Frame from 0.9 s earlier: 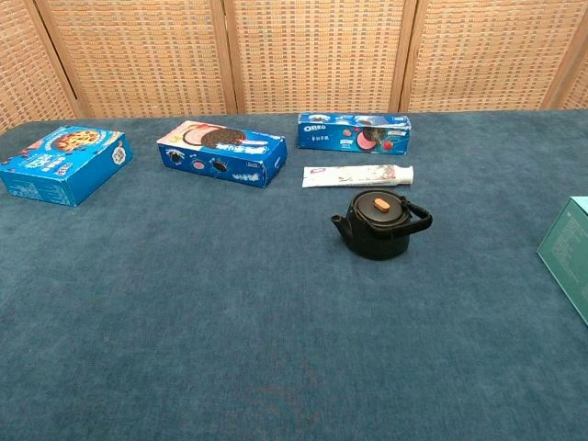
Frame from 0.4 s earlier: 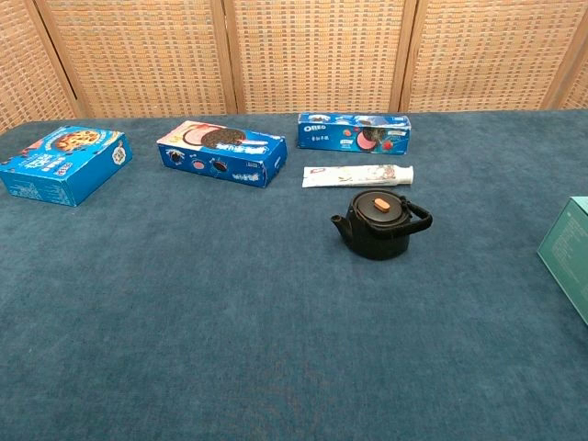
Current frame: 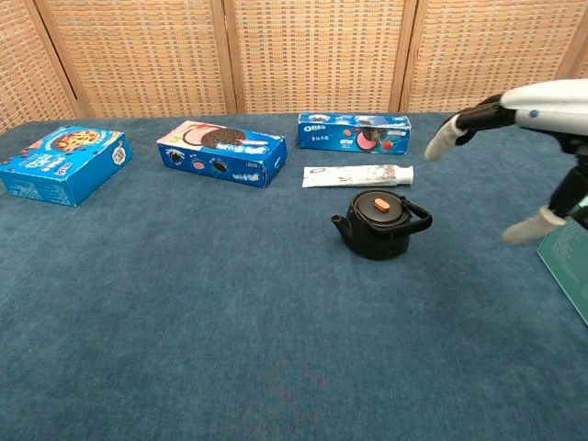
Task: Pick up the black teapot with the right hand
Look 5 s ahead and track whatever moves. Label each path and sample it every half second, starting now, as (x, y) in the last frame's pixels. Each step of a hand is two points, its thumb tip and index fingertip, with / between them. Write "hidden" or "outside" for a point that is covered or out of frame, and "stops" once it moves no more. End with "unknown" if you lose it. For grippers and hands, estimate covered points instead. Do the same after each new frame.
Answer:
black teapot: (379, 224) (379, 224) (379, 224) (382, 226) (383, 227) (383, 228) (381, 230) (387, 239) (400, 240) (426, 220) (388, 200)
right robot hand: (505, 237)/(429, 157) (429, 250)/(378, 190) (421, 259)/(382, 211) (426, 270)/(393, 225) (430, 285)/(401, 248) (431, 295)/(403, 262) (424, 292)/(416, 262) (403, 268)/(410, 222) (385, 247)/(410, 191) (367, 211)/(430, 165) (317, 143)/(411, 141)

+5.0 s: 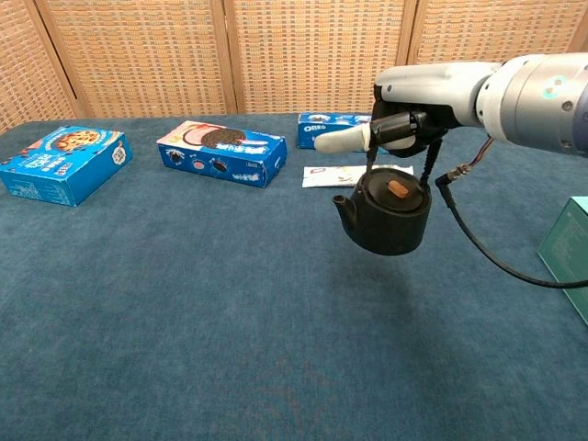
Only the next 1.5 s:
black teapot: (388, 200) (401, 190) (405, 188) (413, 191)
right robot hand: (317, 143)/(411, 141) (353, 142)/(408, 133) (359, 139)/(407, 130) (361, 143)/(410, 132)

